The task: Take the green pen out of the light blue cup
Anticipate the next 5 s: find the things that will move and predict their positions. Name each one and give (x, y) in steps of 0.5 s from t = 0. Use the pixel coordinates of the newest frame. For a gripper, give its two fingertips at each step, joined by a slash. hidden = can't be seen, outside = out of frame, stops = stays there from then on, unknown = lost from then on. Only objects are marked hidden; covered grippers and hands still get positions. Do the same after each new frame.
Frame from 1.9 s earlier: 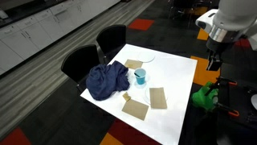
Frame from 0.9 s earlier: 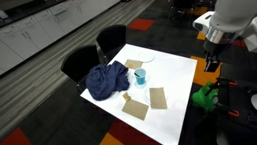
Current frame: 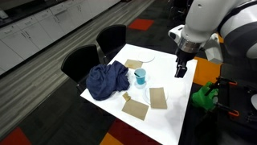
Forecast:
gripper: (177, 62)/(176, 76) (162, 62)/(160, 75) (154, 63)/(152, 74) (150, 63)/(148, 73) (146, 64)/(144, 72) (143, 67)/(142, 74) (142, 69)/(140, 75) (140, 71)/(140, 76) (140, 71)/(139, 75) (139, 72)/(138, 76) (139, 73)/(138, 77)

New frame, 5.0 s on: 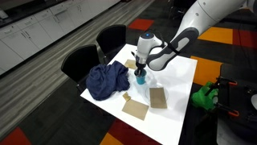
green pen: (139, 77) (139, 77) (137, 74) (136, 68) (136, 59) (144, 50) (157, 51) (165, 56) (169, 65) (169, 72) (168, 77)
gripper: (139, 73)/(138, 77) (138, 75)/(138, 76) (136, 73)/(136, 74) (134, 66)/(134, 68) (134, 57)/(134, 59) (142, 47)/(142, 48) (155, 49)/(154, 50) (163, 54)/(163, 55) (167, 62)/(166, 64) (168, 70)/(167, 71) (167, 76)/(166, 77)

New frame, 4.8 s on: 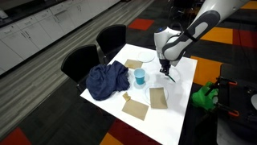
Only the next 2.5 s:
green pen: (168, 76) (167, 80) stops
gripper: (167, 74)/(167, 75) (166, 77)/(165, 78) (166, 73)/(162, 79) (162, 63)/(157, 70) (161, 48)/(156, 57) (165, 43)/(160, 52)

